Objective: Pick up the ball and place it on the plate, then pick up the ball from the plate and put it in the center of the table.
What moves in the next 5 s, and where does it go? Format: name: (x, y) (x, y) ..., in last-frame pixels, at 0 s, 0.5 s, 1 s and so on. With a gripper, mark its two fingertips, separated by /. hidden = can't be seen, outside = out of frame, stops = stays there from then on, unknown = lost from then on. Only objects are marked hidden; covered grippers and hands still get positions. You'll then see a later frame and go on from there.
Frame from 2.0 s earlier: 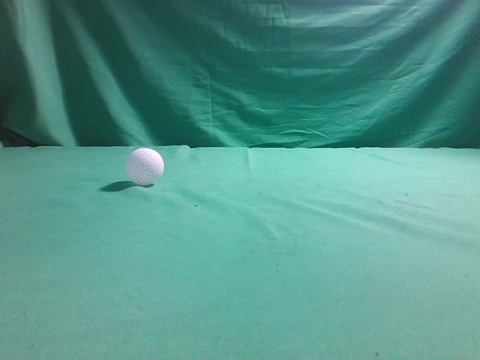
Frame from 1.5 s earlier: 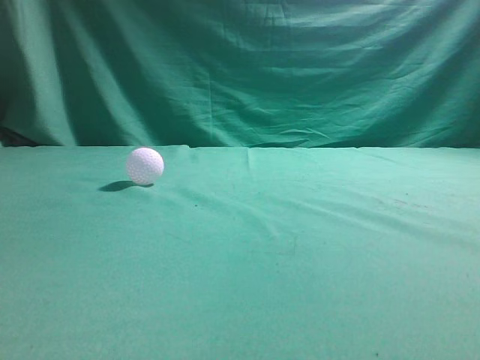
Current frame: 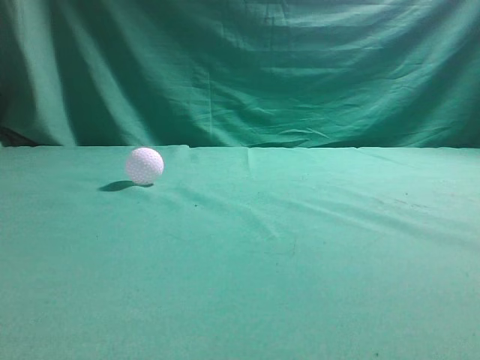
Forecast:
white dimpled ball: (144, 166) (144, 166) (144, 166) (144, 166) (144, 166) (144, 166) (133, 166) (62, 81) hidden hidden hidden
left gripper: outside outside (114, 97)/(128, 95) (118, 128)/(156, 129) (124, 152)/(183, 156) (133, 172)/(180, 177) (126, 175)/(157, 181) (60, 92)/(91, 96) outside outside outside

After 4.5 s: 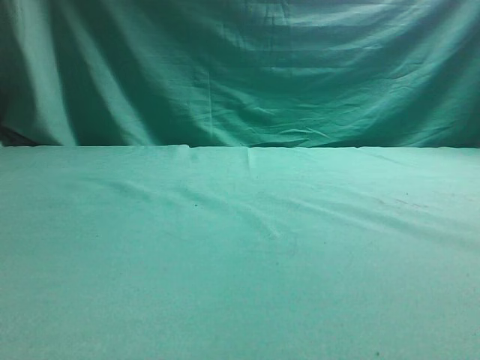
white dimpled ball: hidden hidden hidden hidden hidden (85, 239) (215, 275) (330, 303) (415, 323) (405, 316) (394, 309)

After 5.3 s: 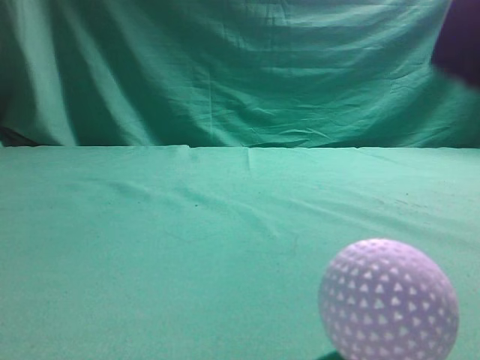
white dimpled ball: (389, 305) (388, 304) (363, 261) (307, 218) (245, 174) (186, 133) (180, 146) (174, 158) (171, 164) stops
right gripper: (477, 85)/(451, 74) (357, 340)/(381, 303) (318, 299)/(350, 271) (267, 247)/(300, 227) (214, 192)/(246, 181) (163, 140)/(195, 136) outside outside outside outside outside

